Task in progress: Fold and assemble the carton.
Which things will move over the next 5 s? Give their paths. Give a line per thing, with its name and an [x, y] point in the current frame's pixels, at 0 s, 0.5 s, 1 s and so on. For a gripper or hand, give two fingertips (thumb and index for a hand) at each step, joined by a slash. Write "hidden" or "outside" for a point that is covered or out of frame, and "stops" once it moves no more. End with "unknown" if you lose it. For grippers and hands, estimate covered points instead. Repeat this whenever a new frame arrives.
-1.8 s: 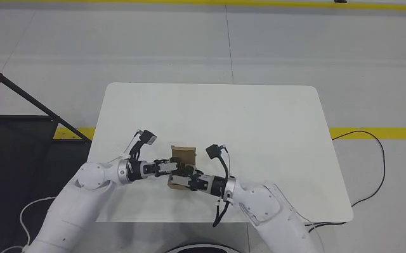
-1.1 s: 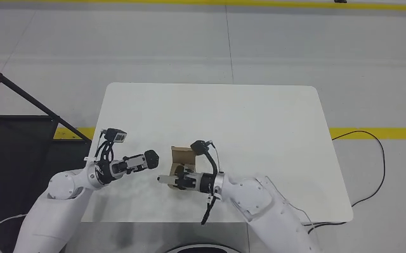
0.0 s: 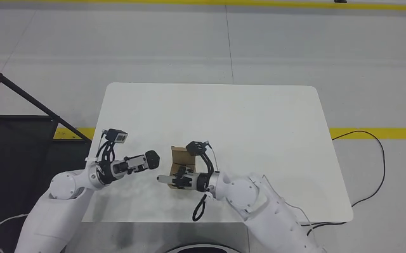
robot's left gripper: [159, 157]/[142, 159] [158, 156]/[140, 159] [158, 156]/[140, 159] [158, 156]/[140, 158] [157, 155]/[140, 157] [157, 156]/[139, 158] [158, 156]/[140, 159] [157, 148]/[143, 147] [167, 135]/[155, 130] [177, 135]/[168, 131] [180, 140]/[170, 139]
robot's right gripper: [158, 178]/[181, 173] [157, 179]/[181, 174] [157, 181]/[179, 171] [160, 179]/[180, 170] [156, 177]/[179, 170] [158, 177]/[180, 172] [155, 179]/[178, 170] [166, 178]/[184, 164] [179, 185]/[193, 174] [175, 197]/[188, 183] [169, 185]/[184, 176]

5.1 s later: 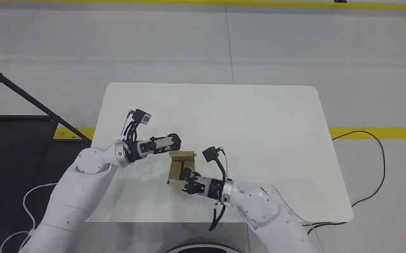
small brown cardboard carton: [182, 168] [183, 171] stops
robot's left gripper: [180, 140]/[171, 140] [180, 143]/[171, 144] [180, 145]/[170, 148] [180, 146]/[171, 149] [180, 148]/[171, 153] [180, 150]/[170, 156] [181, 151]/[172, 157] [182, 152]/[174, 158] [182, 152]/[175, 159] [182, 150]/[173, 157] [181, 155]/[173, 164]
robot's right gripper: [169, 183]/[183, 174] [169, 177]/[184, 171] [168, 178]/[183, 169] [175, 185]/[189, 177] [174, 184]/[188, 176] [178, 181]/[189, 172] [181, 187]/[190, 169] [180, 168]/[192, 152] [170, 170]/[187, 155] [171, 174]/[188, 159] [172, 177]/[189, 161]

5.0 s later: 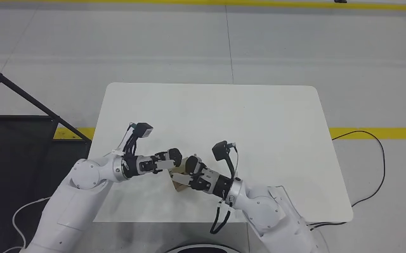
robot's left gripper: [181, 155]/[173, 164] [182, 159]/[175, 169] [182, 159]/[176, 167] [183, 159]/[178, 167] [185, 160]/[180, 167] [186, 161]/[182, 168] [187, 162]/[183, 167] [188, 162]/[185, 168] [188, 162]/[184, 167] [185, 160]/[181, 164] [185, 161]/[181, 164]
robot's right gripper: [172, 177]/[189, 161] [175, 180]/[191, 165] [179, 182]/[193, 168] [181, 186]/[194, 171] [179, 185]/[192, 172] [179, 186]/[192, 173] [179, 187]/[192, 174] [175, 190]/[189, 176] [172, 195]/[187, 179] stops

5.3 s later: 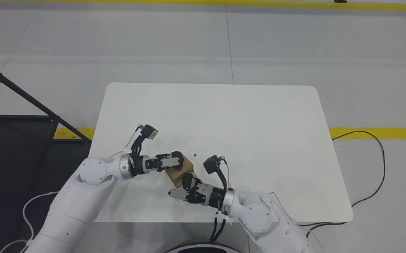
robot's left gripper: [182, 158]/[177, 161] [181, 157]/[175, 160] [182, 158]/[176, 160] [180, 154]/[173, 155] [173, 152]/[167, 150] [174, 154]/[169, 152] [178, 158]/[173, 158] [180, 159]/[174, 159] [174, 154]/[165, 152] [176, 159]/[170, 155] [177, 158]/[172, 155]
robot's right gripper: [170, 194]/[185, 178] [169, 194]/[184, 178] [166, 194]/[182, 178] [166, 193]/[182, 178] [167, 192]/[183, 176] [180, 182]/[193, 171] [180, 178]/[200, 172] [174, 168]/[199, 170] [174, 169]/[199, 171] [173, 170]/[199, 172] [175, 169]/[196, 171]

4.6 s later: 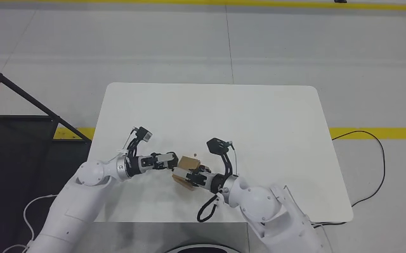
robot's right gripper: [173, 170]/[199, 172] [177, 169]/[193, 170] [180, 168]/[192, 170] [181, 168]/[190, 169] [182, 168]/[190, 169] [181, 168]/[193, 170] [180, 166]/[206, 167] [183, 162]/[201, 161] [179, 166]/[197, 165] [181, 167]/[195, 166] [185, 166]/[191, 166]

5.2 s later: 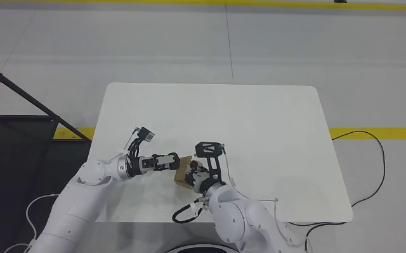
robot's left gripper: [179, 159]/[172, 158] [179, 160]/[172, 158] [179, 160]/[172, 159] [178, 159]/[171, 157] [180, 157]/[172, 157] [185, 159]/[180, 160] [188, 160]/[183, 160] [187, 160]/[183, 160] [189, 161]/[185, 161] [191, 161]/[187, 162] [193, 160]/[189, 159]
robot's right gripper: [186, 166]/[189, 166] [187, 166]/[188, 166] [187, 167]/[188, 167] [178, 164]/[197, 164] [182, 166]/[214, 166] [187, 168]/[206, 168] [191, 167]/[207, 167] [184, 168]/[200, 171] stops

